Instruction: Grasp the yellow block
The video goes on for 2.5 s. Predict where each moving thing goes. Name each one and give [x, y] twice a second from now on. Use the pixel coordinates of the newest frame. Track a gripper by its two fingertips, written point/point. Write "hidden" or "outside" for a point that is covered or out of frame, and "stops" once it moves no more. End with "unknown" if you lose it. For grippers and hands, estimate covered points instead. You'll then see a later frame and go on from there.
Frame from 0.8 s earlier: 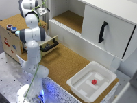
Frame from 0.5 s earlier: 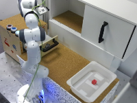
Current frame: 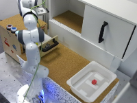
gripper: [35, 19]/[29, 21] [35, 23]/[28, 25] [34, 30]/[27, 32] [37, 35]/[31, 38] [39, 38]/[34, 41] [39, 39]/[33, 42]

